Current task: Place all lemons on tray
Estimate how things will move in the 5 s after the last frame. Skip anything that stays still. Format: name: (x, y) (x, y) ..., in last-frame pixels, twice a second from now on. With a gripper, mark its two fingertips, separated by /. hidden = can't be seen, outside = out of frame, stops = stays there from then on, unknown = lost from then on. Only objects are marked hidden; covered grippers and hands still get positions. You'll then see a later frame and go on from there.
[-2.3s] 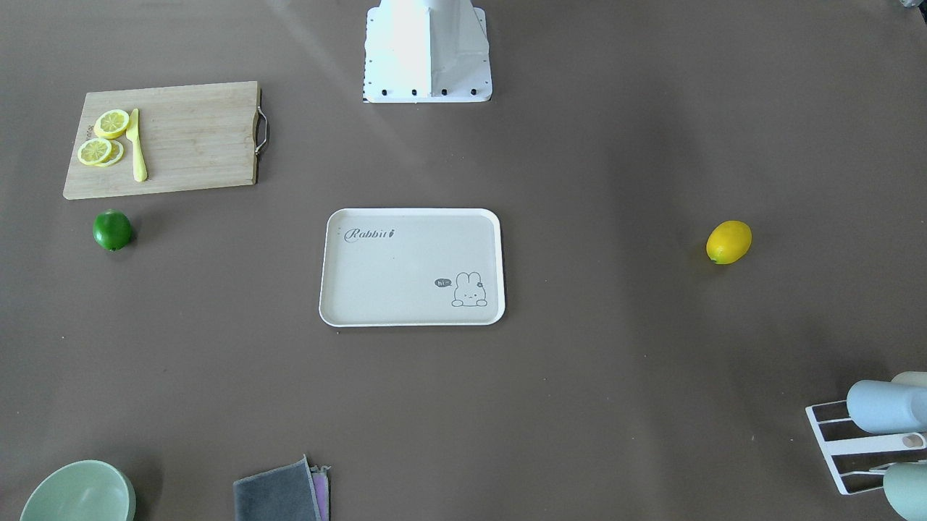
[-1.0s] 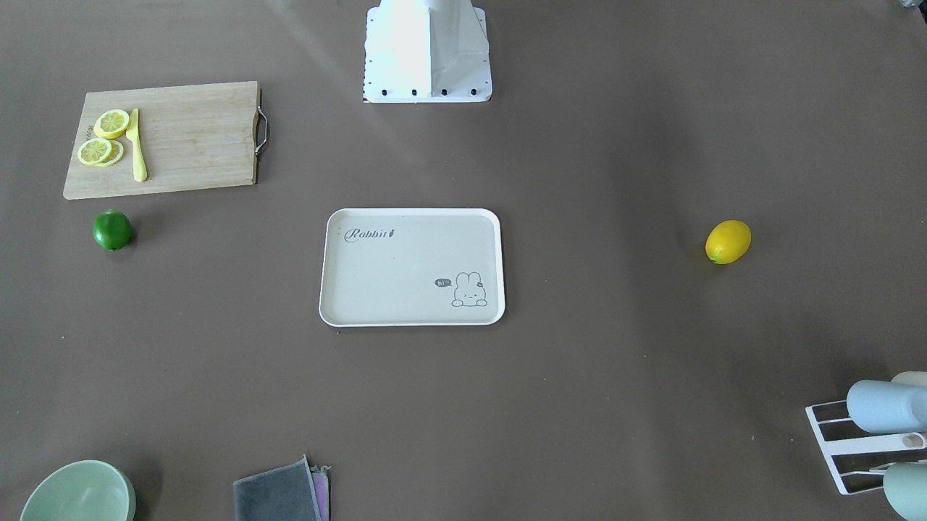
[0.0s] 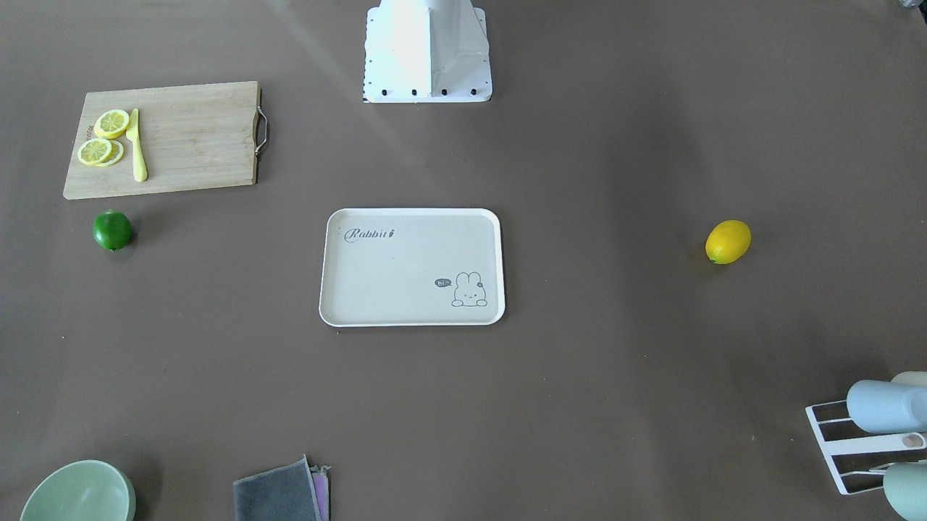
green lime: (113, 230) (113, 230) (113, 230) (113, 230) (113, 230) (113, 230) (113, 230) (113, 231) (115, 232) (116, 233) (140, 237)
robot's left gripper: outside outside outside outside outside/(914, 218) outside/(885, 226) outside/(874, 227) (897, 245)/(844, 227) (858, 251)/(807, 229) (824, 262)/(774, 237) (769, 261)/(725, 232)
robot's right gripper: outside outside outside outside (67, 220)/(9, 234) (109, 225)/(55, 239) (136, 225)/(84, 238) (141, 225)/(92, 237) (139, 228)/(107, 237) (137, 232)/(105, 241) (164, 234)/(132, 244)

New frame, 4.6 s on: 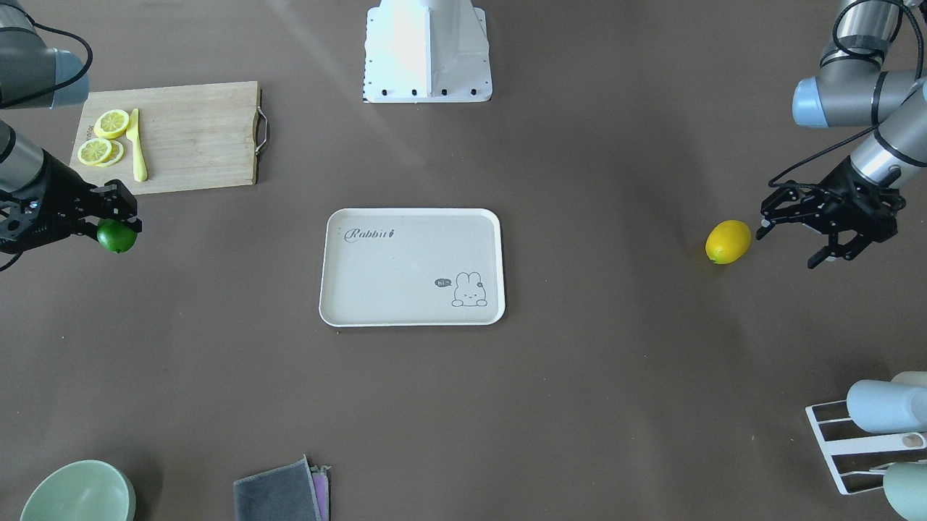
green lime: (116, 233) (150, 238) (183, 239) (217, 237) (269, 243) (320, 248) (350, 260) (361, 264) (371, 268) stops
yellow lemon: (729, 242) (729, 242) (724, 239) (717, 236) (646, 241) (573, 246) (490, 243) (471, 248) (454, 252) stops
robot's left gripper: (807, 265)/(758, 238) (760, 260)/(717, 230) (751, 261)/(711, 232) (728, 252)/(700, 231) (663, 251)/(635, 232) (580, 259)/(549, 245) (502, 253)/(469, 242) (477, 253)/(443, 244) (468, 261)/(435, 253) (472, 265)/(435, 257) (493, 272)/(443, 260)
robot's right gripper: (141, 230)/(110, 240) (174, 236)/(142, 246) (211, 236)/(179, 246) (242, 233)/(210, 243) (289, 230)/(258, 241) (344, 245)/(313, 255) (372, 258)/(342, 266) (390, 268)/(361, 275) (393, 265)/(341, 277) (361, 261)/(308, 275) (246, 274)/(190, 289)

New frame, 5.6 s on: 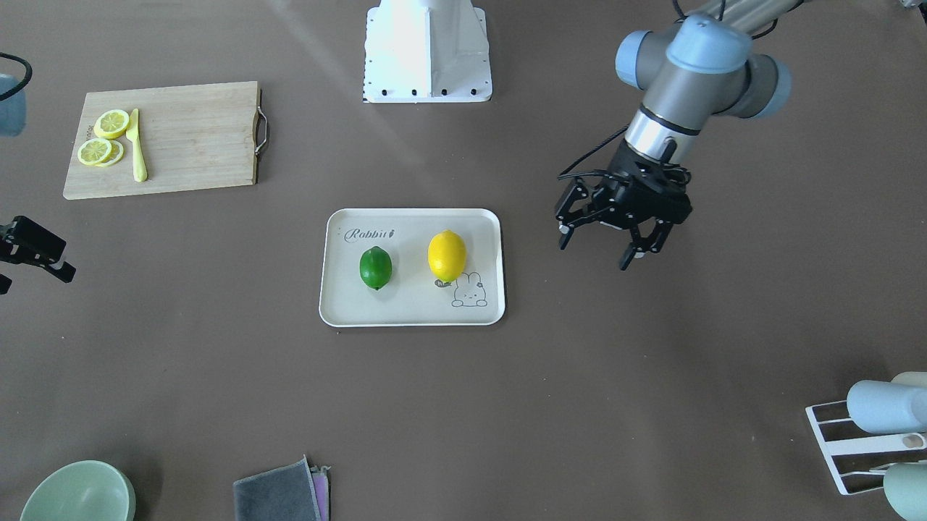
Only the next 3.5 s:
robot's left gripper: (618, 268)/(564, 250) (812, 265)/(751, 255) outside outside stops
robot's right gripper: (71, 279)/(12, 290) outside outside outside outside outside stops

